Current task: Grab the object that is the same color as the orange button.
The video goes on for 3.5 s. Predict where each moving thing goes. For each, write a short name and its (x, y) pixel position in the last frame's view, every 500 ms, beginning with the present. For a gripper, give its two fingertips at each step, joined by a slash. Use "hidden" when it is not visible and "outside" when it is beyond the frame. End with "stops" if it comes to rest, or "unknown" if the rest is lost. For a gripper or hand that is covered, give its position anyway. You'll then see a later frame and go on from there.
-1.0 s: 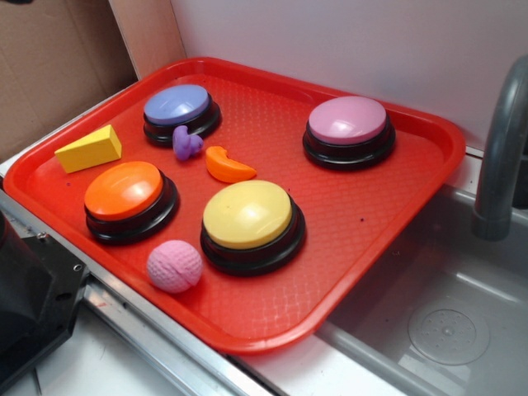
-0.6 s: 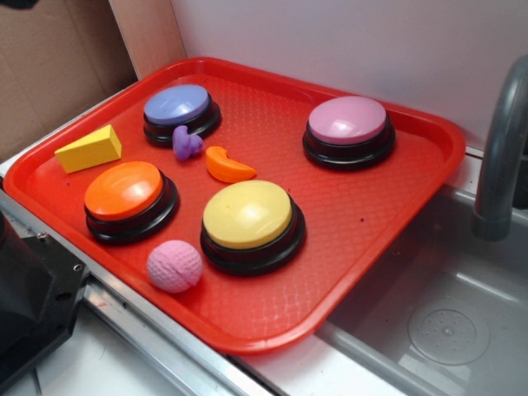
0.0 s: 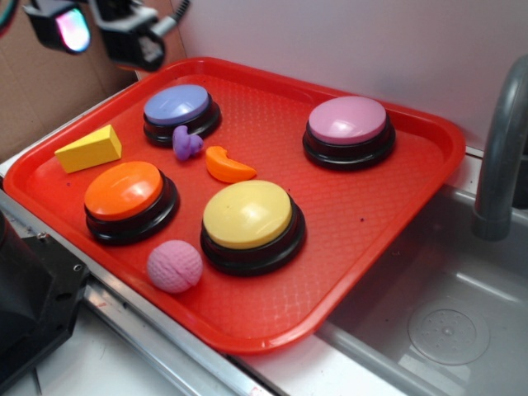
orange fruit slice toy: (228, 167) (227, 167) (226, 168) (224, 169) (224, 169) (219, 171) (213, 168) (206, 157)
robot's right gripper: (79, 57)/(136, 70) (143, 95)/(207, 106) (165, 134)/(226, 134) (174, 155)/(233, 150) (187, 169)/(246, 161) (196, 176)/(242, 168) (200, 174)/(232, 169) (189, 165)/(222, 164)

